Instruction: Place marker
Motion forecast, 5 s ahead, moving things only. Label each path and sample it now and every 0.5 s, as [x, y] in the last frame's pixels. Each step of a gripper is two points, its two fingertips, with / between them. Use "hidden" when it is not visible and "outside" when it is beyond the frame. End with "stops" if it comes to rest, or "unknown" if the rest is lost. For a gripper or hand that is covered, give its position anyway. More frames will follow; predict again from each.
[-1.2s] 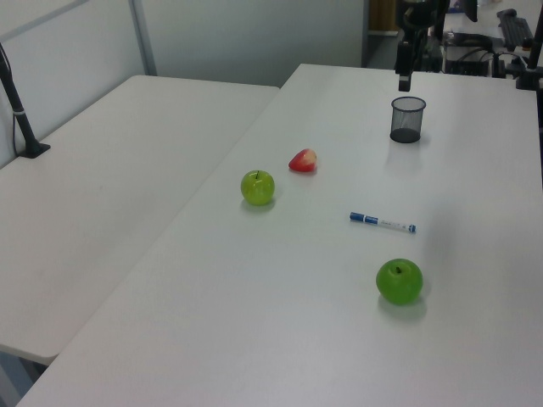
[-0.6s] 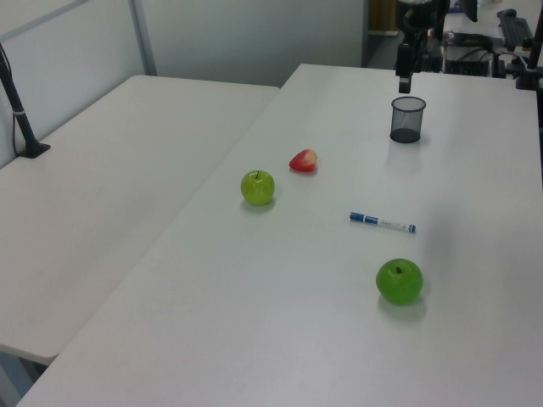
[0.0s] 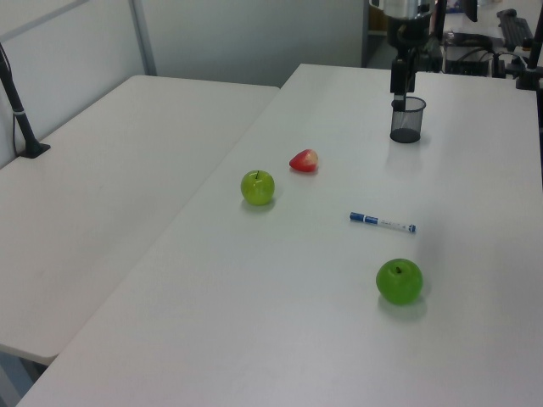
blue and white marker: [383, 223] [383, 223] [383, 223] [383, 223] [383, 223] [383, 222] [383, 215] [386, 182] [396, 134] [407, 104] [417, 87]
gripper: [407, 94]/[398, 112] [386, 126]/[377, 144] [382, 163]/[375, 183] [376, 186]/[368, 209] [369, 205]/[360, 226] [364, 216]/[361, 222] [363, 217]/[361, 221] [364, 183]/[361, 188] [377, 121]/[374, 125] [384, 103]/[382, 107] [402, 79]/[399, 82]

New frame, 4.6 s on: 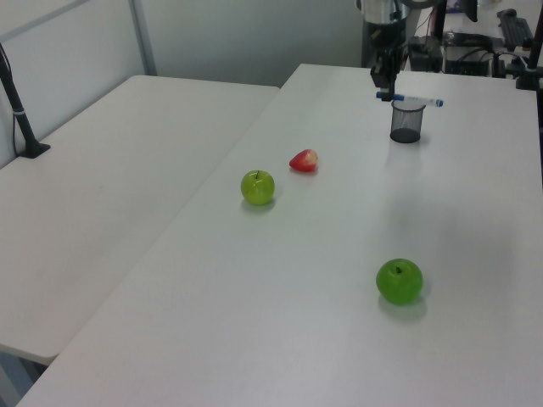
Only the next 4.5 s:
blue and white marker: [410, 99] [419, 84] [415, 72] [403, 70] [399, 81] [399, 92] [398, 94] [403, 107] [404, 113] [404, 114]
gripper: [389, 98]/[386, 101] [404, 77]/[402, 79] [399, 68]/[396, 70] [386, 57]/[383, 60] [384, 73]/[381, 75] [385, 84]/[382, 86] [386, 84]/[382, 87] [392, 77]/[378, 89] [394, 75]/[377, 89] [381, 68]/[365, 82]

